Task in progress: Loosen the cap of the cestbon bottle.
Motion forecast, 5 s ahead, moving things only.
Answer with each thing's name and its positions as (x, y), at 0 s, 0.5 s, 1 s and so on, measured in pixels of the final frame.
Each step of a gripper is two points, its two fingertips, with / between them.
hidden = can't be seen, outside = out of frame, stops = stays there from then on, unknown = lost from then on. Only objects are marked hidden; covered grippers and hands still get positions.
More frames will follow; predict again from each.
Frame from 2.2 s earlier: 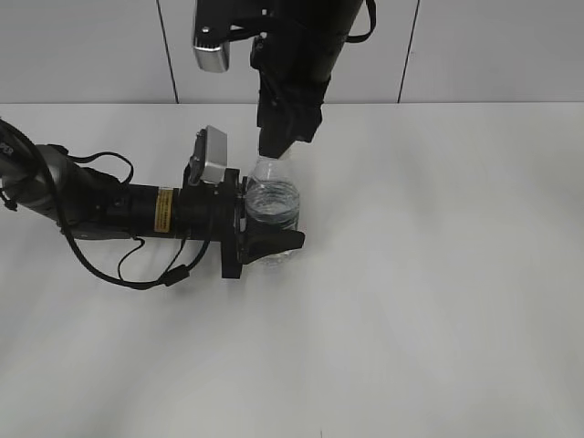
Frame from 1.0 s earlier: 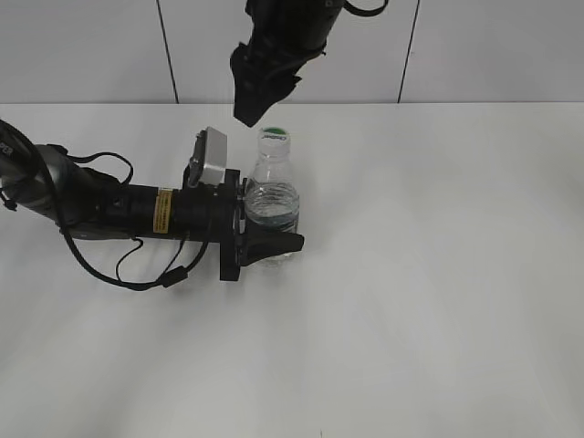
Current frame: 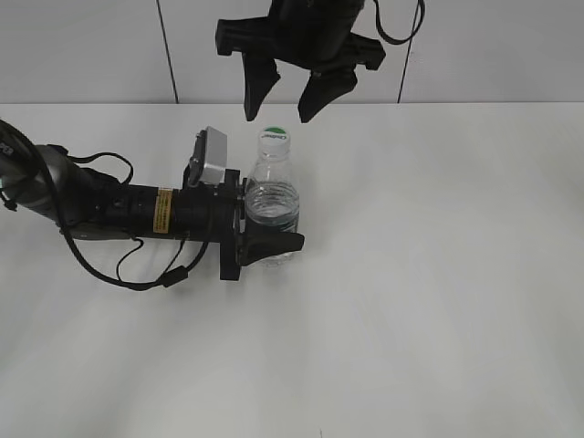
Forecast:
white and green bottle cap: (275, 141) (275, 140) (275, 140) (276, 140) (276, 140) (275, 140) (275, 138) (277, 135) (279, 132) (280, 120) (291, 106)
robot's right gripper: (251, 116)/(297, 117) (252, 133)/(297, 134) (251, 143)/(296, 143) (257, 145)/(289, 145) (262, 148)/(286, 141) (272, 151)/(284, 134) (276, 152)/(276, 132) (284, 149)/(279, 128) (284, 148)/(279, 126) (281, 130)/(275, 108) (281, 128)/(278, 106)

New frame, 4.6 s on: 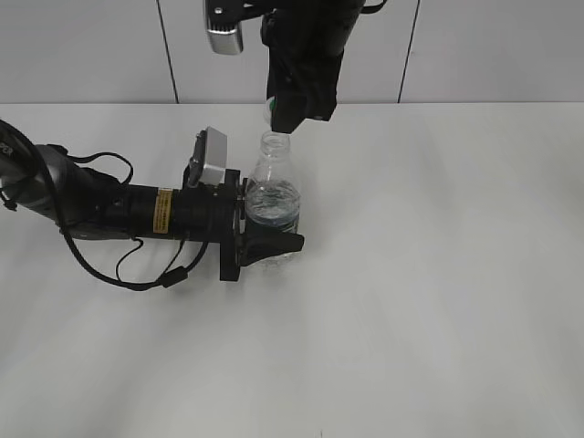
clear water bottle with green label: (273, 202) (273, 202) (273, 202) (273, 202) (273, 202) (273, 202) (273, 202) (273, 202) (273, 200) (271, 191) (268, 188)
white and green bottle cap: (281, 110) (294, 105) (358, 86) (421, 123) (432, 219) (435, 238) (434, 241) (429, 242) stops
robot's left gripper: (302, 216)/(305, 240) (302, 216)/(305, 241) (302, 216)/(305, 241) (302, 216)/(305, 241) (302, 216)/(305, 241) (302, 216)/(305, 241) (302, 216)/(305, 241) (302, 216)/(305, 241) (302, 214)/(305, 238) (299, 201)/(305, 223) (298, 191)/(307, 214)
robot's right gripper: (281, 128)/(276, 106) (285, 125)/(286, 104) (337, 96)/(352, 83) (411, 127)/(431, 124) (414, 224)/(434, 223) (418, 241)/(440, 241) (417, 245)/(439, 245) (408, 244)/(448, 244) (407, 212)/(450, 212) (406, 181)/(449, 180) (406, 182)/(450, 182)

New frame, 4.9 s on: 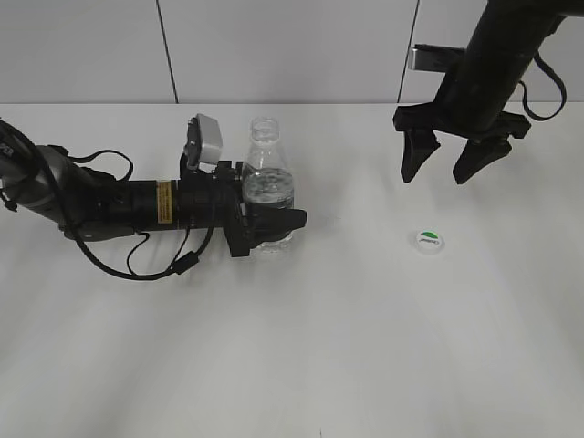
robot's left gripper: (298, 191)/(307, 215) (291, 177)/(302, 198) (294, 131)/(303, 152) (267, 29)/(278, 39) (126, 25)/(152, 11) (118, 34)/(137, 17) (120, 37)/(137, 19) outside outside stops
robot's right gripper: (406, 182)/(450, 182) (408, 182)/(452, 181) (410, 184)/(454, 184) (405, 117)/(450, 117) (407, 72)/(454, 76) (468, 70)/(525, 75) outside outside stops

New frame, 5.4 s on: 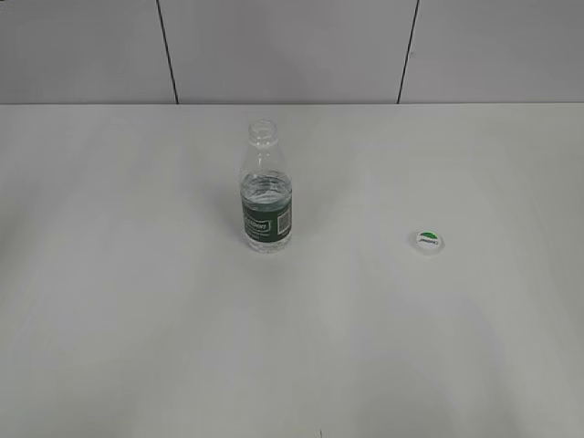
robot's left gripper: outside outside (74, 67)/(108, 62) (27, 76)/(69, 73) outside/(7, 90) outside outside outside outside stops

